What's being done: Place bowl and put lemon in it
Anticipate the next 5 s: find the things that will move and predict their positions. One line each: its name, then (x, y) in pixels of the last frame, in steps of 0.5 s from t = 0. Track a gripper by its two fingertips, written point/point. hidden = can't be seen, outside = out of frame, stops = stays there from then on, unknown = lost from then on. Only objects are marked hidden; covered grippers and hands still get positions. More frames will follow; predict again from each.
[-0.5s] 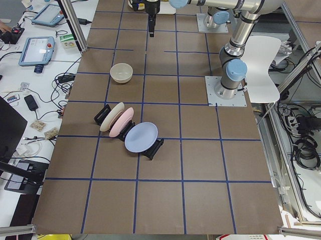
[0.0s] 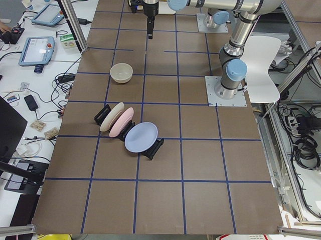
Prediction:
cream bowl: (121, 73) (121, 73) (121, 73) (121, 72) (121, 70) (125, 65) (133, 54) (142, 44) stops
right gripper: (150, 39)/(150, 36) (137, 58)/(137, 54) (124, 77)/(124, 72) (118, 84)/(119, 79) (119, 81)/(119, 78) (124, 74)/(124, 72) (133, 63)/(133, 61) (143, 51)/(143, 49) (143, 53)/(143, 49) (145, 47)/(145, 44) (147, 41)/(147, 37)

